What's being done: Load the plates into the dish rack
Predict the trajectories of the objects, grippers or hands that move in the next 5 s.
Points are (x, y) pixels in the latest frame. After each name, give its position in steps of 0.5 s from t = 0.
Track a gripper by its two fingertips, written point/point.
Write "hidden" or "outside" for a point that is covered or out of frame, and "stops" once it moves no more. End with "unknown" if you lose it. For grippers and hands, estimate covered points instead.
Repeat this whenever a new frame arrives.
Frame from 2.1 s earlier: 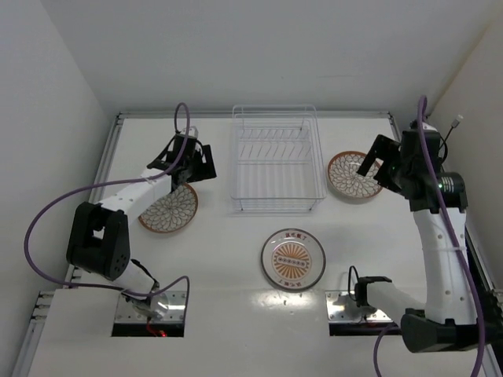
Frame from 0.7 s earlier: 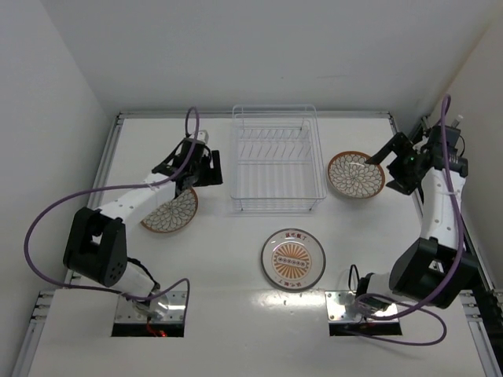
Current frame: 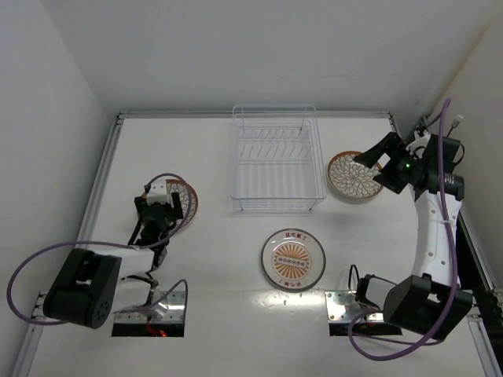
robot's left gripper: (153, 202)/(173, 200) (157, 189)/(183, 188) (155, 196)/(182, 195) stops
robot's right gripper: (355, 159)/(372, 176) (343, 160)/(360, 175) (340, 165)/(358, 180) (335, 173)/(353, 186) (333, 177)/(352, 189) (329, 181)/(347, 194) (328, 180)/(345, 193) (326, 186)/(343, 199) stops

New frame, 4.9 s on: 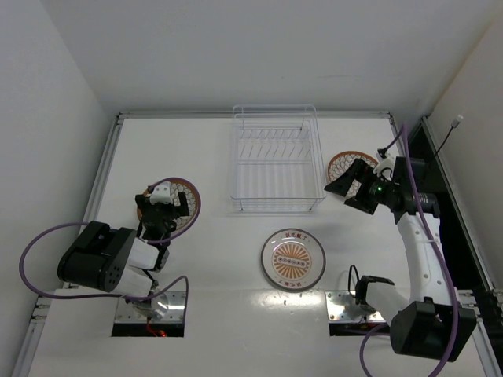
floral plate with brown rim: (356, 174) (356, 174) (356, 174) (356, 174) (356, 174) (355, 172) (356, 162) (369, 139) (328, 106) (315, 114) (303, 123)
robot's right gripper: (326, 188)/(344, 201) (326, 189)/(344, 201) (337, 185)/(357, 199) (365, 174)/(377, 196) (370, 177)/(378, 200) (366, 187)/(371, 202) (366, 182)/(366, 182) (388, 154)/(388, 154) (344, 114)/(344, 114) (331, 117)/(332, 117) (320, 116)/(321, 116)

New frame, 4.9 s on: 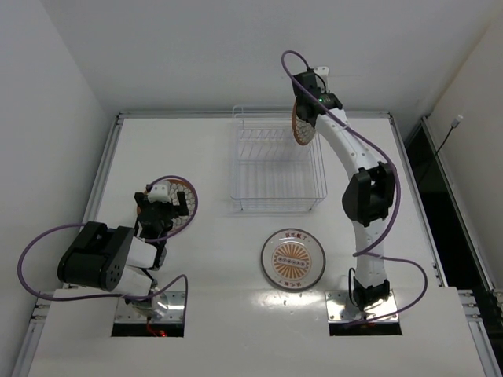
floral plate with brown rim: (304, 121) (301, 126) (297, 129) stops
plate with orange sunburst: (293, 259) (293, 259) (293, 259) (293, 259) (293, 259) (293, 259) (293, 259) (293, 259) (293, 259) (289, 252) (317, 213)
robot's left gripper: (156, 194)/(183, 194) (160, 186)/(186, 186) (168, 163)/(195, 167) (159, 157)/(187, 157) (158, 154)/(187, 154) (156, 155)/(185, 154) (156, 156)/(185, 154) (152, 157)/(181, 153) (149, 158)/(178, 154) (146, 161)/(175, 155) (145, 162)/(174, 156)
robot's right gripper: (322, 115)/(323, 115) (310, 124)/(311, 124) (305, 131)/(306, 131) (297, 143)/(300, 143) (279, 159)/(305, 157) (312, 152)/(343, 154) (318, 237)/(344, 244) (311, 257)/(334, 270) (306, 263)/(320, 276) (312, 264)/(312, 265) (342, 220)/(342, 220)

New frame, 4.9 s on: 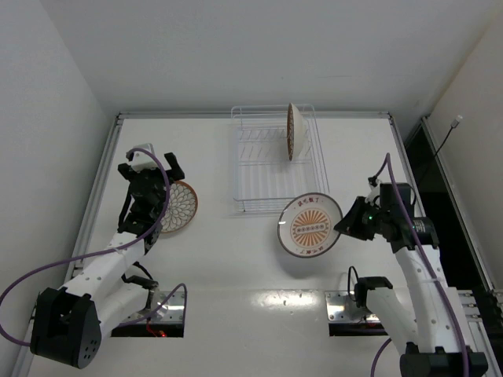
floral plate with brown rim: (296, 133) (296, 133) (296, 133) (296, 133) (295, 133) (294, 134) (284, 135) stops
plate with orange sunburst: (310, 225) (344, 165) (333, 121) (320, 121) (310, 124) (304, 133) stops
robot's left gripper: (145, 162)/(174, 156) (144, 162)/(174, 156) (145, 162)/(174, 156) (147, 162)/(176, 156) (149, 160)/(178, 156) (147, 162)/(176, 156) (153, 184)/(178, 170) (172, 177)/(200, 170) (175, 190)/(202, 189) (184, 204)/(200, 205) (184, 205)/(185, 205)
robot's right gripper: (336, 227)/(336, 227) (370, 170)/(370, 170) (357, 121)/(357, 121) (334, 116)/(334, 116) (321, 116)/(321, 116) (305, 138)/(315, 137) (314, 119)/(342, 121) (313, 161)/(343, 160) (305, 170)/(333, 168) stops

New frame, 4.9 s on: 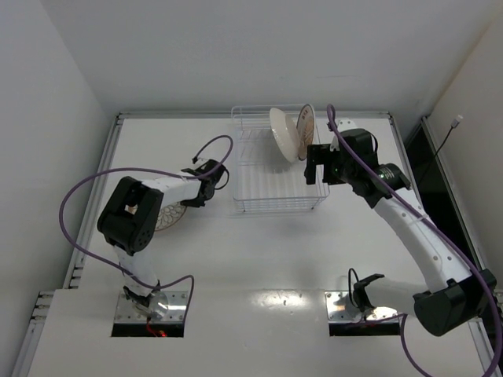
floral plate with brown rim: (284, 135) (284, 135) (284, 135) (286, 135) (294, 132) (299, 131) stops
floral plate with brown rim: (159, 205) (167, 179) (174, 159) (178, 155) (181, 149) (192, 141) (226, 132) (260, 129) (273, 133) (275, 131) (280, 130)
robot's left gripper: (185, 204)/(185, 204) (192, 172)/(193, 172) (189, 145)/(190, 145) (194, 143)/(194, 143) (197, 134)/(197, 134) (204, 131)/(204, 131) (222, 122)/(222, 122) (275, 121)/(275, 121) (285, 124)/(285, 124) (286, 119)/(286, 119) (290, 117)/(290, 117)
robot's right gripper: (306, 173)/(334, 171) (299, 154)/(299, 154) (262, 141)/(262, 141) (276, 135)/(276, 135) (291, 127)/(291, 127) (309, 124)/(309, 124) (312, 122)/(312, 122) (323, 143)/(323, 143) (325, 156)/(325, 156) (323, 169)/(323, 169) (323, 169)/(323, 169)

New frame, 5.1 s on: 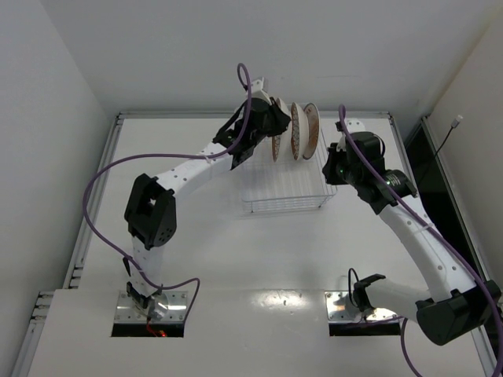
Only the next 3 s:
floral plate with brown rim: (281, 130) (274, 134) (270, 134) stops
robot's left gripper: (289, 117)/(290, 117) (283, 121)/(283, 121) (272, 114)/(276, 112) (267, 117)/(283, 109) (266, 118)/(283, 110) (248, 101)/(274, 94) (208, 137)/(239, 138)
robot's right gripper: (324, 170)/(324, 170) (324, 174)/(324, 174) (324, 175)/(324, 175) (323, 177)/(324, 177) (321, 180)/(327, 180) (316, 181)/(343, 180) (322, 188)/(351, 187)

